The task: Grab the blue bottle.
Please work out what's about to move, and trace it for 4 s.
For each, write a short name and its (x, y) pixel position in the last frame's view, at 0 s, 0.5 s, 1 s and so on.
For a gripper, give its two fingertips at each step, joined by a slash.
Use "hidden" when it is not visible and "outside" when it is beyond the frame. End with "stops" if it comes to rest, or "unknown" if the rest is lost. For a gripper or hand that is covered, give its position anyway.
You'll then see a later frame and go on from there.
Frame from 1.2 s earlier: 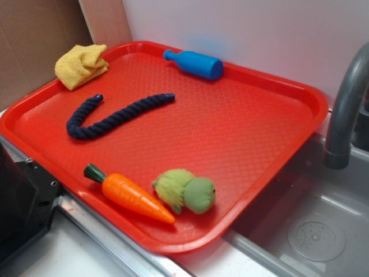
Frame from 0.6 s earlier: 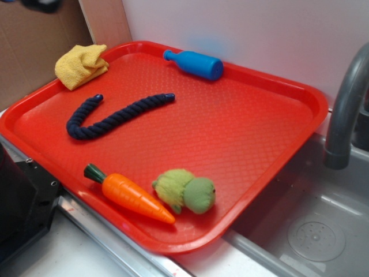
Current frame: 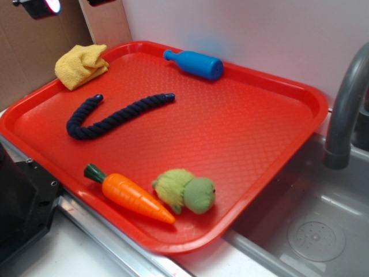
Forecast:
blue plastic bottle: (196, 64) (196, 64) (196, 64) (196, 64) (196, 64) (196, 64) (191, 68) (177, 77) (153, 52)
robot's right gripper: (63, 14)/(108, 1) (65, 14)/(110, 1) (118, 30)/(157, 19) (144, 38)/(182, 31) (155, 51)/(193, 47) (167, 56)/(204, 52) (173, 59)/(209, 56) (168, 77)/(198, 75) (117, 29)/(153, 22)

